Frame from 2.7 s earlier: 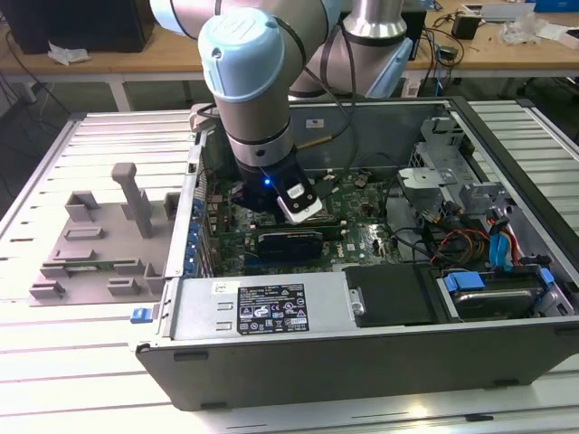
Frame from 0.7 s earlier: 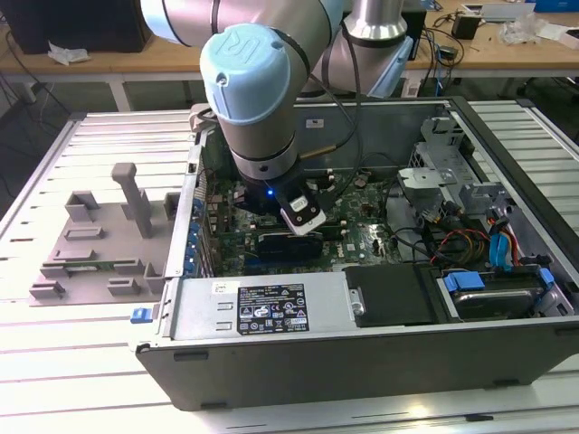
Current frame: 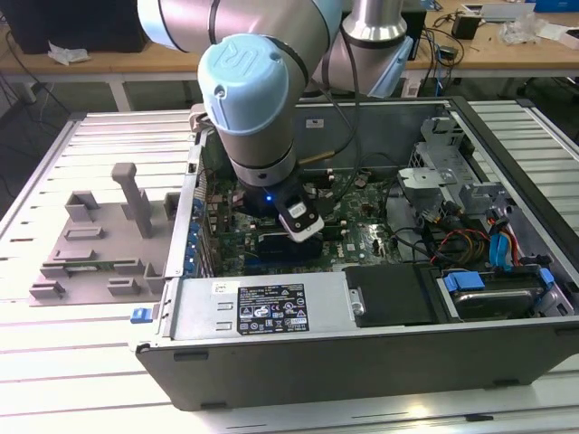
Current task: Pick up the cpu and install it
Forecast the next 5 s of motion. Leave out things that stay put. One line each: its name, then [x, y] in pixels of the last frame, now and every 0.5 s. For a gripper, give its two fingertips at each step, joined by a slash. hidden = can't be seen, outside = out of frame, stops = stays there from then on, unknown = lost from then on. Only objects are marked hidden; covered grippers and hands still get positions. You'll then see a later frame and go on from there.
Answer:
gripper: [281, 221]/[281, 221] [278, 219]/[278, 219] [278, 217]/[278, 217] [278, 218]/[277, 218] [278, 218]/[277, 218] [278, 217]/[277, 217] [278, 212]/[277, 212] [280, 215]/[279, 215] [285, 214]/[285, 214] [289, 206]/[289, 206] [295, 206]/[294, 206]

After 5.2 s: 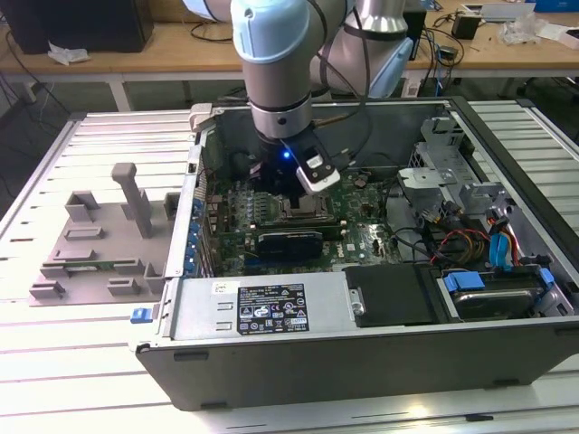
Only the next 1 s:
gripper: [297, 204]/[297, 204] [306, 202]/[305, 202] [307, 197]/[307, 197]

